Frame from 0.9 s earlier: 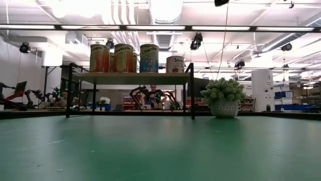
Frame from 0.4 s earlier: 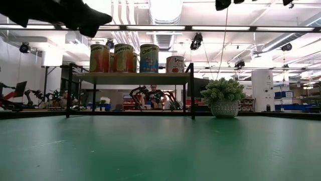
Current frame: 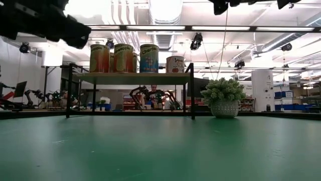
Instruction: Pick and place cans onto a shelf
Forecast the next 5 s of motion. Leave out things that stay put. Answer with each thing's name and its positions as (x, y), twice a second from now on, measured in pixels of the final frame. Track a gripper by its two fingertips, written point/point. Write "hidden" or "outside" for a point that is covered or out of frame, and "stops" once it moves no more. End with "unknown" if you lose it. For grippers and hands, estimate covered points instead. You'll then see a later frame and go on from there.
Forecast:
robot's left gripper: (91, 28)/(91, 28) (74, 23)/(74, 23) (65, 16)/(65, 16) (64, 16)/(64, 16) (64, 16)/(64, 16) (64, 19)/(64, 19) (70, 37)/(70, 37) (81, 54)/(81, 54) stops
robot's right gripper: outside outside outside outside outside (263, 10)/(263, 10) (263, 33)/(263, 33) (255, 58)/(255, 58) stops

